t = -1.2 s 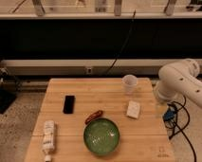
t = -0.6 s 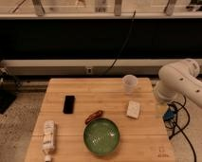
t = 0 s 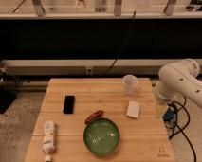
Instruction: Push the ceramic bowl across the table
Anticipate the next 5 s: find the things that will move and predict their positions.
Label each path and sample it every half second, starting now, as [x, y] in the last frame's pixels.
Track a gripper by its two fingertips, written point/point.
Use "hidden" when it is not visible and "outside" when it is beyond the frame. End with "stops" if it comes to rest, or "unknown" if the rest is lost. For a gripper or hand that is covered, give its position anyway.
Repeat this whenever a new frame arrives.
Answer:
robot's right gripper: [157, 118]/[151, 95] [156, 119]/[150, 96] [151, 123]/[145, 100] [147, 126]/[140, 104] [145, 129]/[138, 107] [144, 131]/[137, 109] [144, 132]/[137, 111] [143, 134]/[136, 113] [142, 132]/[137, 117] [141, 130]/[138, 121] [137, 129]/[136, 127]

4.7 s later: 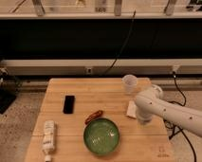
green ceramic bowl: [102, 137] [102, 137] [102, 137] [102, 137] [100, 137] [96, 139] [92, 140] [90, 140] [88, 141] [86, 142] [85, 143]
robot's right gripper: [139, 129]/[138, 125] [136, 130]/[135, 128] [132, 133]/[131, 131] [123, 134]/[122, 132] [118, 134]/[117, 133] [116, 135]/[115, 133] [112, 135]/[111, 133] [110, 135]/[109, 133] [108, 134]/[107, 133] [106, 135]/[105, 133] [105, 136]/[104, 134]

